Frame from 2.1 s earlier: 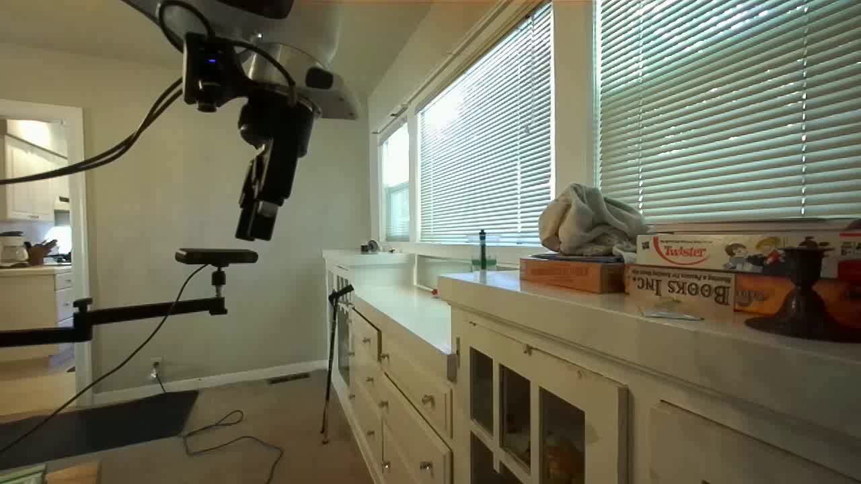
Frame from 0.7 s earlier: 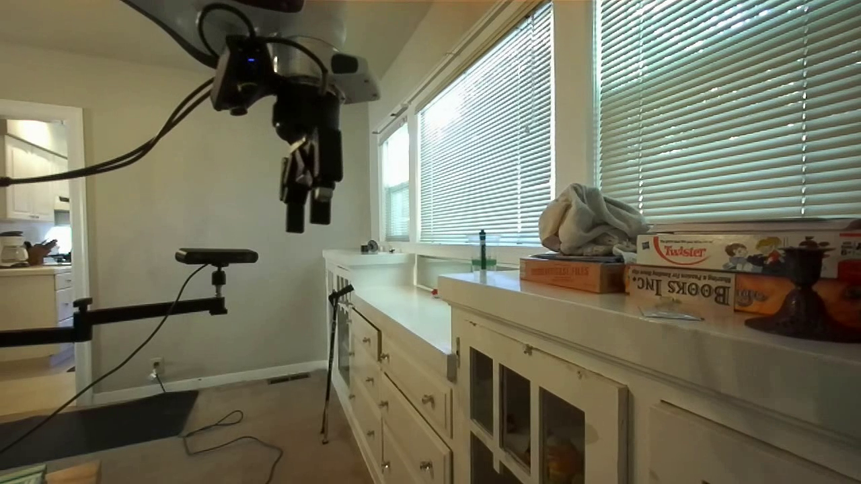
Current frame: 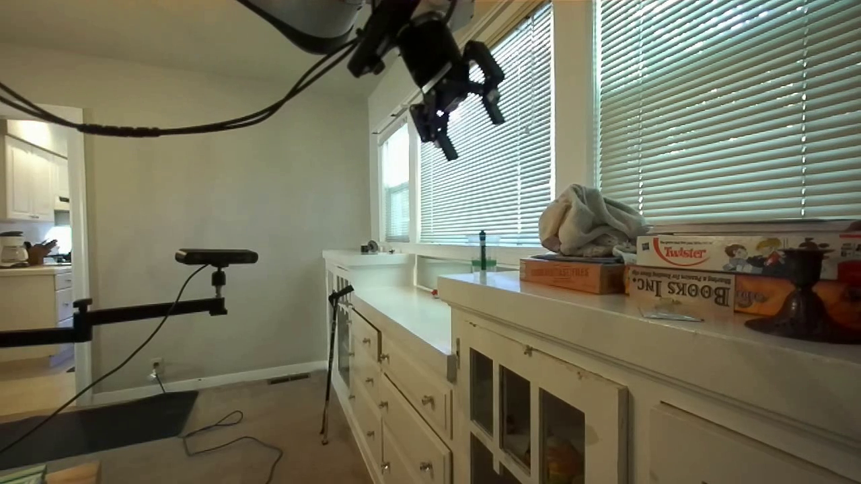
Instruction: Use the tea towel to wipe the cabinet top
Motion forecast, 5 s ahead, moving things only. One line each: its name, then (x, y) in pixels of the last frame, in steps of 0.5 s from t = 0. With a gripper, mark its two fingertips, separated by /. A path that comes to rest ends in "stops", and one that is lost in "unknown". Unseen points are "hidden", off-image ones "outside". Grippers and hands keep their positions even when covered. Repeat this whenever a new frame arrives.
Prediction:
white tea towel: (589, 223) (589, 223) (589, 223) (589, 223) (589, 223) (592, 226) (595, 225) (579, 187) (522, 131) (487, 126) (480, 144)
gripper: (500, 122)/(457, 157) (565, 102)/(520, 136) (582, 147)/(539, 169) (600, 177)/(558, 197) (601, 200)/(569, 216) (597, 218)/(586, 224) (597, 212)/(593, 214) (581, 136)/(577, 138) (520, 65)/(516, 68) (483, 57)/(479, 59) (480, 73)/(476, 75)

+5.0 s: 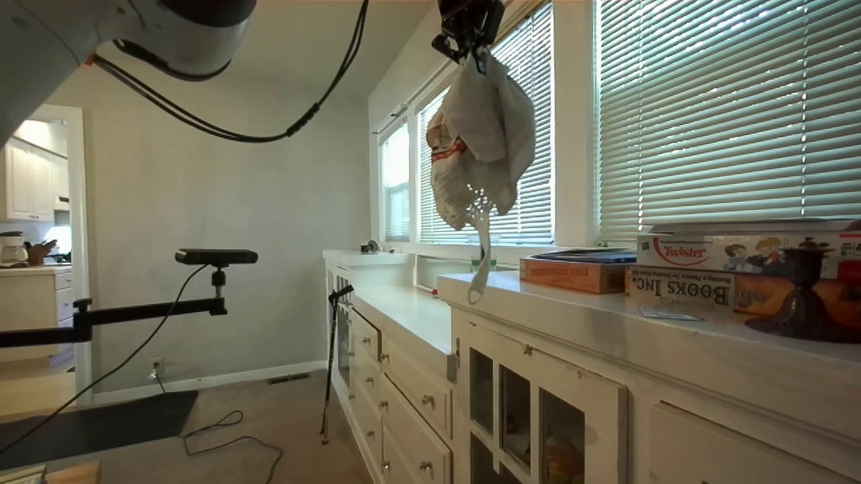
white tea towel: (480, 144) (491, 181) (507, 225) (529, 279) (526, 304) (545, 304) (588, 308) (607, 310) (558, 298) (560, 299) (593, 305)
small clear plastic packet: (670, 313) (670, 313) (670, 313) (670, 313) (670, 313) (670, 313) (670, 313) (703, 318) stops
gripper: (480, 73)/(476, 75) (492, 102)/(488, 105) (507, 160)/(503, 161) (529, 232)/(525, 233) (549, 283)/(544, 284) (570, 285)/(566, 286) (623, 292)/(619, 293) (640, 292)/(635, 293) (577, 281)/(573, 282) (577, 282)/(573, 283) (633, 286)/(628, 287)

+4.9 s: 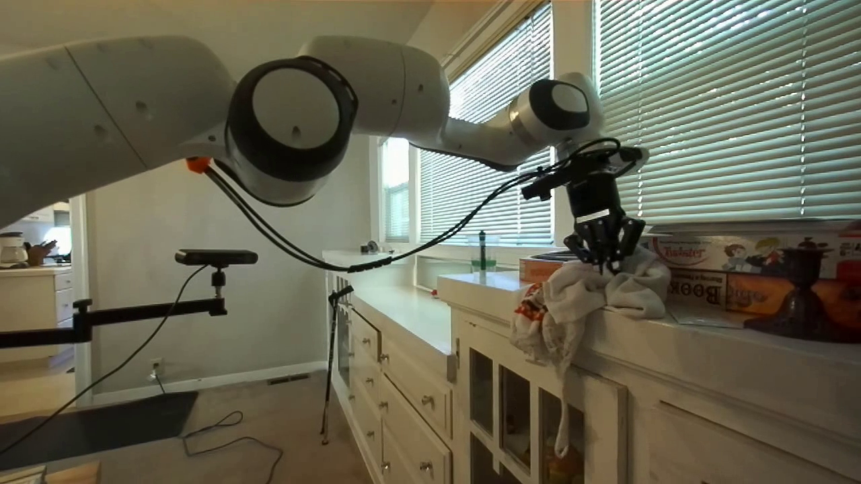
white tea towel: (584, 304) (617, 308) (552, 294) (499, 291) (526, 296) (577, 291) (609, 245) (608, 191) (574, 177) (579, 216) (582, 237)
gripper: (616, 286)/(611, 286) (645, 282)/(640, 283) (564, 273)/(560, 274) (500, 270)/(497, 271) (538, 276)/(534, 277) (585, 277)/(581, 277) (626, 191)/(622, 194) (602, 101)/(599, 105) (582, 120)/(578, 122) (594, 214)/(590, 214) (613, 210)/(582, 214)

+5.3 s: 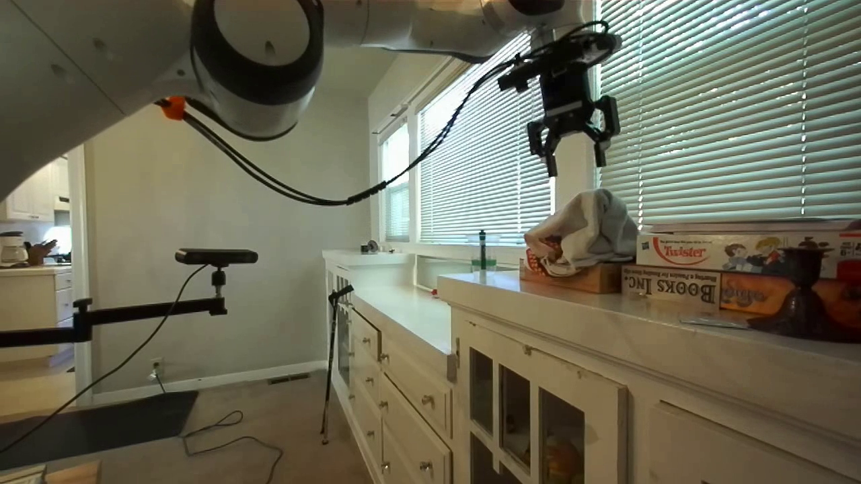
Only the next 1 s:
gripper: (602, 170)/(558, 179) (539, 129)/(498, 147) (525, 124)/(490, 146)

